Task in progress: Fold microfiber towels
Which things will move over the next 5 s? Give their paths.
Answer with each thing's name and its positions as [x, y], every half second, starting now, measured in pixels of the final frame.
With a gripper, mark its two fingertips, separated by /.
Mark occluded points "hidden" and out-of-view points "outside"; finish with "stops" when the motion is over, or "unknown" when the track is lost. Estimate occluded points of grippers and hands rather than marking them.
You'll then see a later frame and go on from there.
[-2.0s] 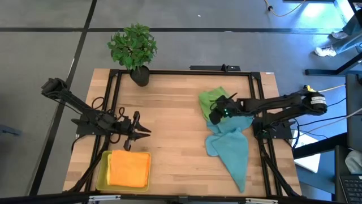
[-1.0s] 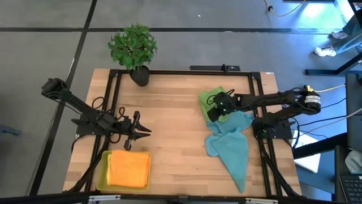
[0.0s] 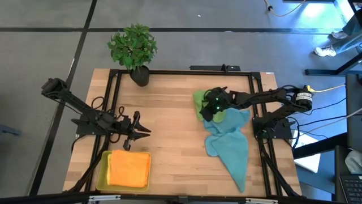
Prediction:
green microfiber towel: [210, 105] [205, 109] [195, 114] [191, 113] [191, 113] [190, 113] [189, 115] [187, 116] [186, 118] stops
robot's left gripper: [151, 132]/[150, 135] [153, 133]/[152, 136] [167, 124]/[166, 132] [173, 111]/[175, 119] [175, 101]/[180, 108] [175, 102]/[179, 107] [178, 108]/[178, 108] [171, 119]/[171, 119] [167, 120]/[167, 120] stops
robot's right gripper: [200, 113]/[200, 113] [193, 115]/[193, 115] [186, 113]/[186, 113] [180, 98]/[180, 98] [178, 98]/[178, 97] [177, 98]/[177, 98] [178, 102]/[178, 101] [183, 109]/[185, 101] [174, 122]/[176, 112] [172, 117]/[175, 108] [184, 112]/[186, 106]

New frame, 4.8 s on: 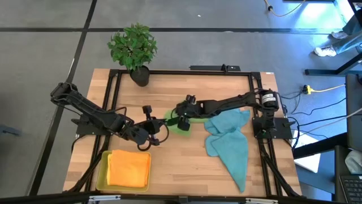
green microfiber towel: [184, 120] [183, 117] [179, 112] [165, 92] [166, 94] [171, 103] [175, 109] [173, 112] [172, 115] [172, 121] [173, 123]
robot's left gripper: [167, 120]/[167, 120] [160, 120]/[160, 120] [151, 103]/[151, 103] [137, 76]/[137, 76] [131, 86]/[131, 86] [157, 115]/[157, 118] [168, 105]/[169, 112] [169, 107]/[169, 114] [171, 107]/[170, 115] [176, 117]/[173, 124] [174, 129]/[169, 136]
robot's right gripper: [178, 116]/[180, 108] [184, 111]/[184, 110] [188, 95]/[189, 94] [188, 75]/[188, 75] [193, 98]/[193, 98] [188, 103]/[188, 103] [182, 101]/[182, 101] [181, 106]/[181, 106] [181, 112]/[181, 112] [181, 117]/[181, 117] [182, 117]/[182, 116]

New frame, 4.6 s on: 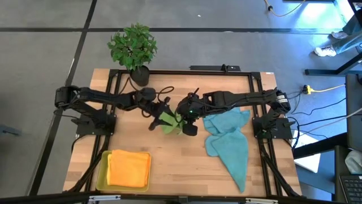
green microfiber towel: [173, 122] [173, 123] [173, 124] [173, 124] [173, 123] [174, 122] [175, 120] [173, 118] [171, 111] [169, 103] [168, 84]
robot's left gripper: [176, 119]/[173, 126] [173, 131]/[168, 138] [173, 128]/[170, 135] [172, 133]/[171, 140] [169, 132]/[169, 132] [170, 128]/[170, 128] [166, 117]/[166, 117] [161, 113]/[161, 113] [160, 111]/[160, 111] [152, 92]/[152, 92] [138, 68]/[138, 68]
robot's right gripper: [181, 117]/[181, 117] [182, 116]/[182, 115] [182, 116]/[182, 115] [181, 115]/[181, 115] [182, 115]/[182, 115] [187, 118]/[189, 113] [196, 126]/[200, 120] [200, 134]/[203, 130] [207, 133]/[208, 132] [202, 106]/[202, 106] [202, 75]/[203, 75]

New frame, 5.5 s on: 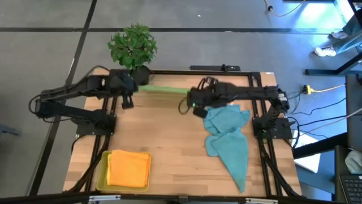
green microfiber towel: [164, 90] [167, 113] [166, 117] [164, 121] [163, 124] [164, 123] stops
robot's left gripper: [135, 89]/[135, 89] [133, 124]/[133, 124] [129, 141]/[129, 141] [131, 126]/[131, 126] [132, 118]/[132, 118] [134, 114]/[134, 114] [133, 115]/[133, 116] [133, 110]/[134, 113] [147, 118]/[147, 121] [153, 127]/[152, 131] [152, 123]/[152, 126]
robot's right gripper: [201, 95]/[201, 95] [195, 135]/[195, 134] [195, 150]/[195, 149] [196, 134]/[196, 134] [195, 122]/[195, 122] [196, 115]/[196, 115] [194, 113]/[194, 112] [194, 113]/[196, 109] [189, 116]/[190, 112] [181, 122]/[181, 118] [182, 118]/[181, 115]

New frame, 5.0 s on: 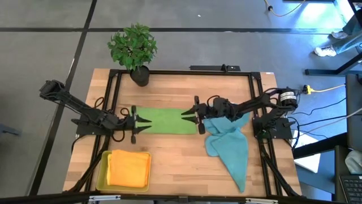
robot's right gripper: [182, 119]/[181, 115] [179, 109]/[179, 105] [174, 110]/[174, 107] [174, 117]/[173, 113] [180, 124]/[179, 120] [184, 119]/[183, 116] [183, 120]/[183, 116] [183, 121]/[183, 117] [183, 119]/[183, 116] stops

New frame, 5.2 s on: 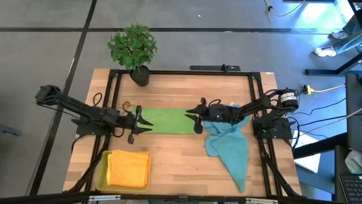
robot's left gripper: [154, 126]/[153, 130] [156, 124]/[156, 127] [150, 122]/[151, 125] [148, 122]/[149, 125] [145, 123]/[146, 126] [142, 122]/[143, 124] [145, 121]/[146, 124] [146, 120]/[147, 123] [147, 122]/[148, 125] stops
robot's right gripper: [185, 114]/[186, 111] [191, 116]/[192, 113] stops

